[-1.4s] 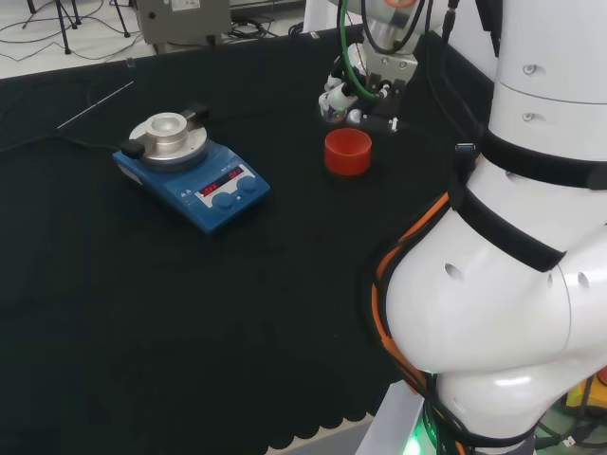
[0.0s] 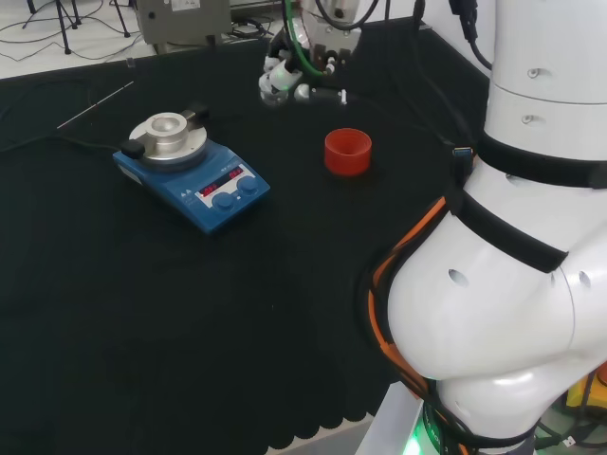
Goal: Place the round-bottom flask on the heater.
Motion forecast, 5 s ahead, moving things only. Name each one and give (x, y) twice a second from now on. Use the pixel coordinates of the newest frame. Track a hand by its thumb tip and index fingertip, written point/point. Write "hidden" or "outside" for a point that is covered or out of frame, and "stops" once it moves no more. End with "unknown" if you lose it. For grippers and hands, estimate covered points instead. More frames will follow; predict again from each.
round-bottom glass flask: (273, 91) (241, 92) (209, 93) (188, 95) (175, 101) (162, 106) (163, 110) (164, 114) stops
five-fingered robot hand: (265, 84)/(272, 72) (233, 85)/(240, 73) (201, 86)/(208, 74) (178, 89)/(185, 77) (165, 95)/(172, 82) (153, 100)/(158, 88) (153, 104)/(159, 92) (155, 109)/(160, 96) (154, 111)/(161, 97) (152, 107)/(158, 86) (150, 104)/(156, 75)

